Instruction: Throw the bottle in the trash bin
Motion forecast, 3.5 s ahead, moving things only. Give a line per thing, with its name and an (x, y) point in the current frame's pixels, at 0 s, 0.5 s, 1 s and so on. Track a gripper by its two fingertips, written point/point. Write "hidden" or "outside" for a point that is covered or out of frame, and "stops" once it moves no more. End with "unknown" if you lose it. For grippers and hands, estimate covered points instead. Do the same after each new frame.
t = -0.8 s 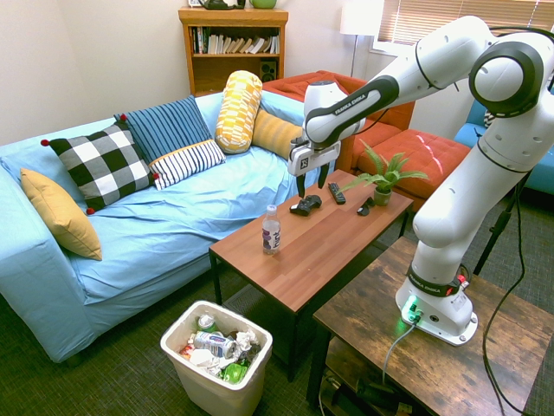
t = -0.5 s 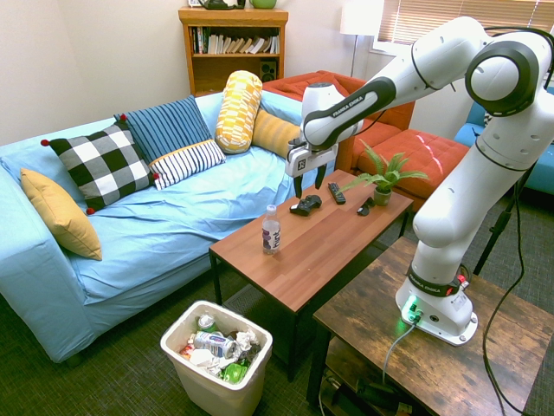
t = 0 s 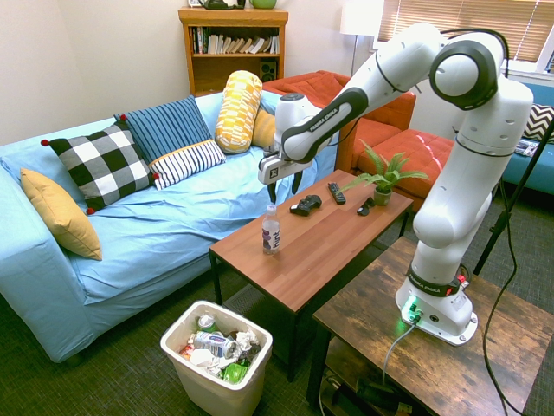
clear plastic bottle with purple label: (271, 231) (271, 231) (271, 231) (271, 231) (264, 228) (246, 233) (218, 270) (208, 292)
robot gripper with black fingers: (274, 204)/(293, 193) (264, 215)/(285, 206) (261, 220)/(282, 211) (264, 218)/(279, 213) (261, 214)/(271, 211) (243, 220)/(253, 215) (214, 259)/(224, 252) (206, 275)/(216, 267)

